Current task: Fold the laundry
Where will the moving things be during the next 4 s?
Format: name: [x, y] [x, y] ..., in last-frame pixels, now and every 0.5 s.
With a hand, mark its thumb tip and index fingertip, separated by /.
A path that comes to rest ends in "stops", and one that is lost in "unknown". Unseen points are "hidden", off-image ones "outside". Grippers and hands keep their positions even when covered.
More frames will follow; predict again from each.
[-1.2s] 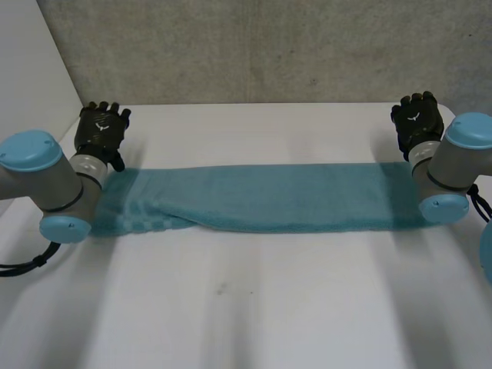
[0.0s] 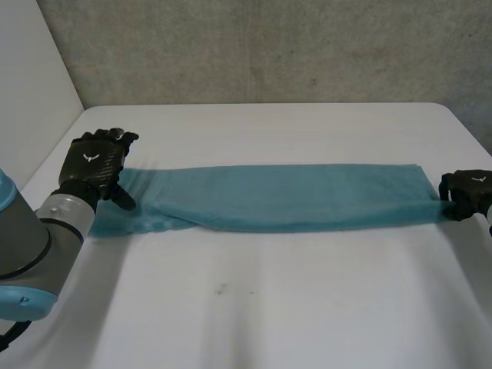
teal towel: [268, 198] [313, 208] [272, 208] [270, 209] [263, 210] [250, 210] [242, 211] stops
left robot hand: [132, 206]/[137, 137] [130, 205]/[135, 136] [135, 203]/[142, 132] [160, 202]/[171, 129] [173, 201]/[185, 127] [167, 195]/[178, 121] [175, 202]/[184, 132] [203, 231]/[213, 167] [141, 126]/[151, 21]
right robot hand: [447, 214]/[444, 197] outside [300, 175]/[276, 122] [339, 219]/[327, 167] [331, 240]/[320, 194] [276, 229]/[261, 171] [253, 222]/[238, 160] [278, 222]/[268, 167] [405, 119]/[407, 28]

